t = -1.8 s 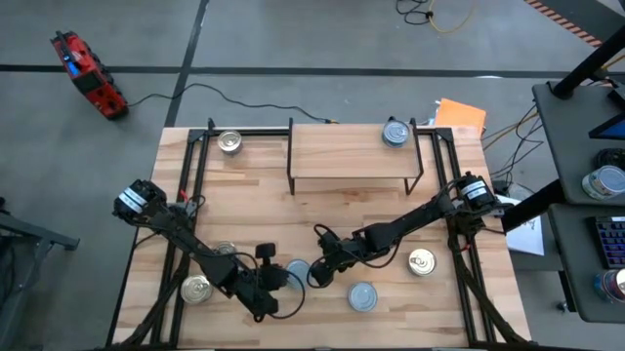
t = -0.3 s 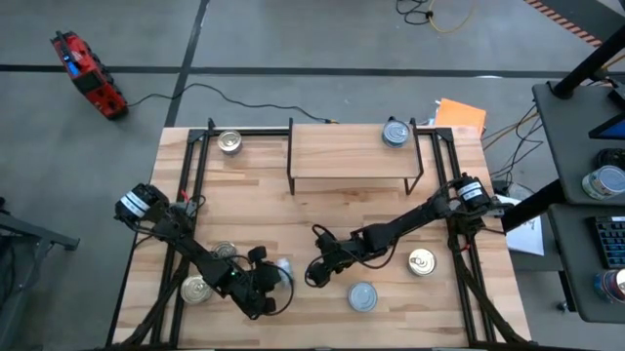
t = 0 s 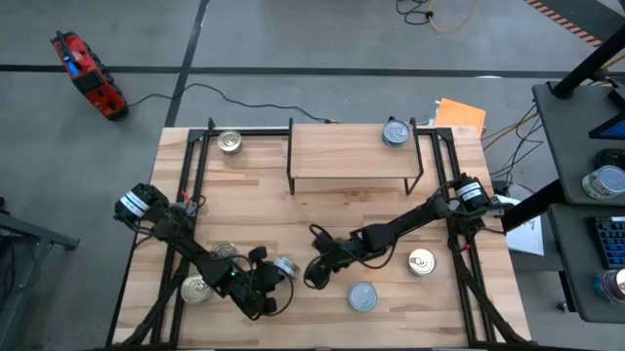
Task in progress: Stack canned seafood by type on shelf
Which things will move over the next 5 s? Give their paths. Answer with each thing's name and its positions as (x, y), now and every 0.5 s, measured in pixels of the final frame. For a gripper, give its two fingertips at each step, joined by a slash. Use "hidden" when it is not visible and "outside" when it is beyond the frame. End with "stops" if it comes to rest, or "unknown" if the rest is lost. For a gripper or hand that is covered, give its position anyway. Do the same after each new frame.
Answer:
blue can with blue-grey lid: (285, 268) (289, 269) (296, 270) (305, 267) (313, 218) (319, 168) (324, 160) (329, 153) stops
robot's right gripper: (305, 277)/(315, 265) (296, 274)/(302, 255) (295, 277)/(300, 261) (298, 274)/(300, 268) (314, 239)/(317, 233) (323, 142)/(328, 141) (324, 139)/(329, 140) (327, 144)/(333, 144) (325, 144)/(335, 144) (330, 141)/(341, 140) (330, 152)/(331, 152)

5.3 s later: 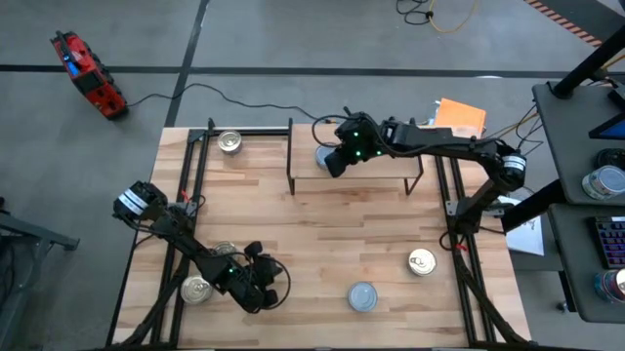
blue can with blue-grey lid: (328, 156) (325, 150) (326, 140) (328, 136) stops
blue can with gold lid: (225, 254) (225, 254) (225, 254) (225, 254) (225, 254) hidden hidden hidden (276, 268) (282, 265) (286, 264)
robot's left gripper: (282, 270)/(282, 270) (281, 270)/(281, 270) (280, 269)/(280, 269) (280, 270)/(280, 270) (266, 270)/(266, 270) (229, 259)/(229, 259) (223, 252)/(223, 252) (247, 265)/(247, 265) (280, 269)/(280, 269) (286, 264)/(286, 264) (276, 263)/(276, 263)
robot's right gripper: (328, 158)/(328, 158) (324, 155)/(324, 155) (327, 141)/(327, 141) (329, 132)/(329, 132) (340, 153)/(340, 153) (330, 188)/(330, 188) (329, 199)/(329, 199) (330, 208)/(330, 208) (335, 227)/(335, 227) (340, 241)/(340, 241) (306, 261)/(306, 261)

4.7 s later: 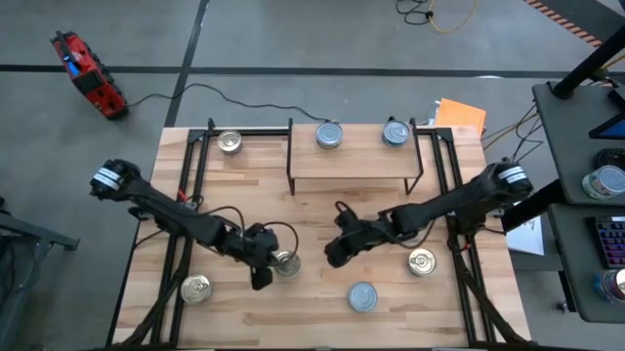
blue can with gold lid: (285, 264) (286, 264) (285, 264) (285, 264) (284, 264) (281, 263) (278, 259) (281, 258) (288, 253) (311, 217) (339, 167)
robot's right gripper: (325, 252)/(325, 252) (301, 264)/(301, 264) (300, 262)/(304, 261) (296, 262)/(306, 257) (291, 268)/(302, 261) (290, 269)/(300, 261) (289, 269)/(299, 260) (286, 266)/(290, 247) (287, 264)/(290, 253) (319, 225)/(324, 215) (340, 157)/(348, 157)

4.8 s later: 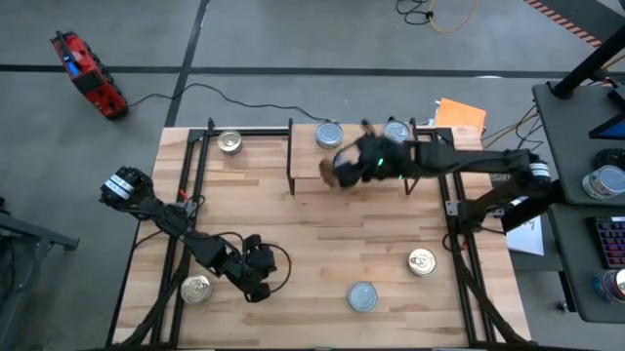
blue can with gold lid: (334, 171) (346, 163) (356, 156) (361, 151) (367, 148) (372, 146) (376, 147) (374, 147) (371, 147) (370, 148) hidden
robot's right gripper: (334, 172)/(342, 169) (349, 156)/(358, 156) (353, 158)/(361, 158) (354, 157)/(366, 156) (352, 159)/(367, 160) (356, 174)/(365, 171) (385, 155)/(392, 137) (376, 154)/(382, 133) (370, 155)/(375, 135) (370, 151)/(372, 139) (369, 154)/(371, 141)

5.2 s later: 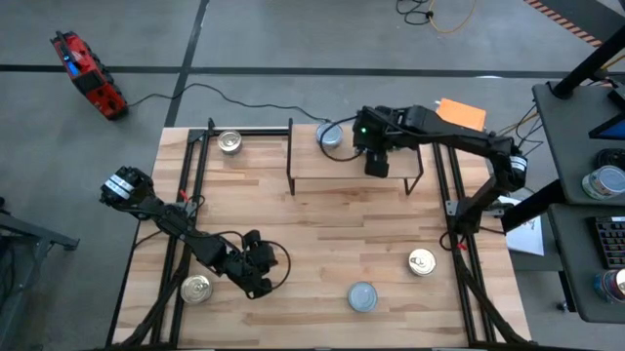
robot's right gripper: (369, 152)/(371, 140) (367, 151)/(369, 138) (368, 152)/(370, 139) (367, 153)/(369, 140) (365, 156)/(367, 142) (365, 161)/(371, 142) (365, 158)/(368, 147) (362, 152)/(364, 140) (361, 155)/(363, 144) (363, 157)/(366, 144) (360, 168)/(362, 154)

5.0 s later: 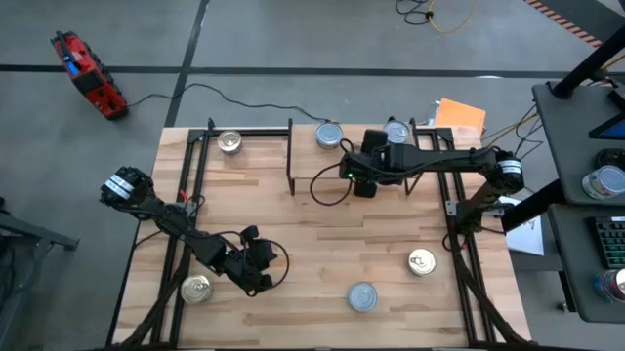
can with silver pull-tab lid: (421, 262) (421, 262) (421, 262) (421, 262) hidden hidden hidden hidden hidden (332, 256) (332, 256)
robot's left gripper: (277, 256)/(277, 256) (276, 256)/(276, 256) (275, 259)/(275, 259) (276, 260)/(276, 260) (279, 258)/(279, 258) (281, 258)/(281, 258) (283, 250)/(283, 250) (294, 250)/(294, 250) (298, 238)/(298, 238) (316, 259)/(316, 259) (325, 263)/(325, 263)
robot's right gripper: (360, 168)/(362, 154) (360, 178)/(367, 156) (367, 188)/(375, 175) (397, 258)/(399, 255) (420, 260)/(421, 260) (414, 261)/(414, 261) (363, 247)/(363, 247) (384, 231)/(384, 231) (364, 242)/(364, 242) (356, 241)/(356, 241) (353, 248)/(353, 248)

